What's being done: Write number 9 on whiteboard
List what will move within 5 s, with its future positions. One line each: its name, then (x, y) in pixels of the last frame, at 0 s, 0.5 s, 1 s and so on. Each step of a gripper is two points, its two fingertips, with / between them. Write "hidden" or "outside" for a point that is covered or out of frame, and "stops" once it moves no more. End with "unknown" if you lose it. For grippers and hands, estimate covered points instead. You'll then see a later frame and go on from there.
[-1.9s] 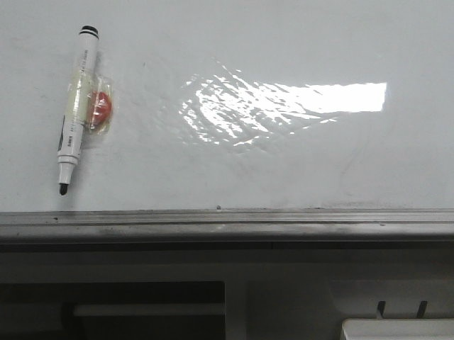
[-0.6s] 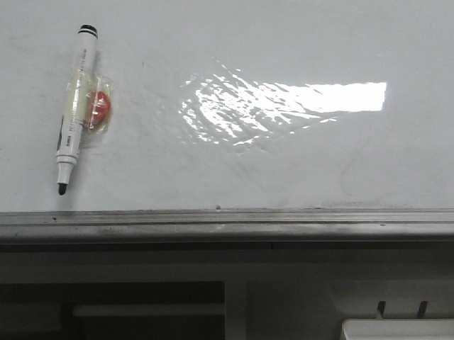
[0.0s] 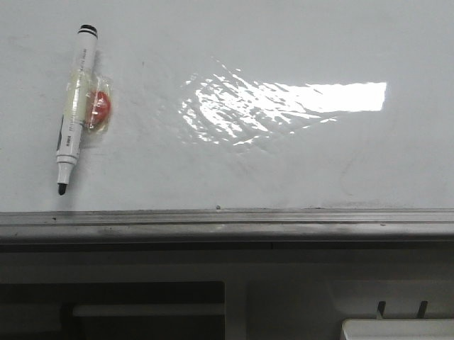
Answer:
white marker with taped red magnet: (78, 110) (78, 110) (78, 110) (78, 110) (78, 110) (78, 110) (78, 110) (78, 110) (83, 105) (137, 93) (182, 105)
left gripper: outside outside outside outside outside outside (1, 110)/(0, 127) (76, 137)/(11, 148) (86, 159)/(31, 180) (110, 159)/(105, 185) (135, 161)/(155, 192)
right gripper: outside outside outside outside outside outside outside outside outside (362, 65)/(419, 60) (255, 73)/(323, 69)

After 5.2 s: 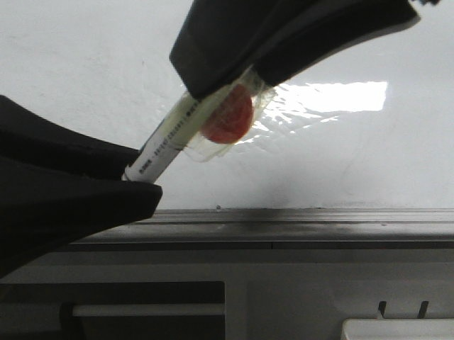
white marker with taped red magnet: (188, 117) (180, 92) (230, 0) (206, 1) (211, 6) (182, 52) (153, 98) (125, 90) (98, 81) (47, 105) (18, 125)
left gripper: (140, 166)/(159, 200) (126, 125)/(152, 171) (6, 4)/(0, 11) (19, 27)/(0, 28) (16, 18)/(0, 23) (42, 67)/(50, 85) (69, 116)/(100, 148) (88, 116)/(118, 152) (68, 116)/(97, 134) (31, 141)/(55, 150) (9, 161)/(31, 166)
right gripper: (184, 78)/(259, 74) (184, 69)/(252, 62) outside outside outside outside (144, 76)/(197, 78) (115, 66)/(179, 77) (89, 57)/(179, 79) (80, 60)/(188, 85) (77, 65)/(195, 91)

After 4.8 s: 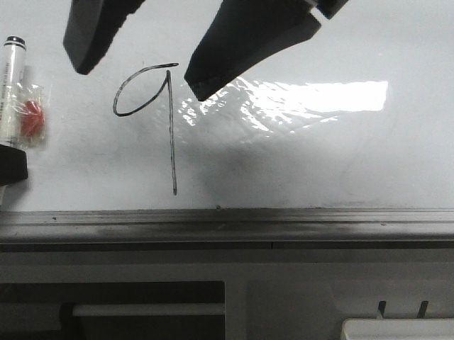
white marker with taped red magnet: (13, 124) (27, 127) (31, 125) (36, 147) stops
left gripper: (6, 160)/(26, 164) (14, 163)/(39, 169) (15, 155)/(46, 159) (13, 157)/(57, 149) outside outside outside outside outside outside outside

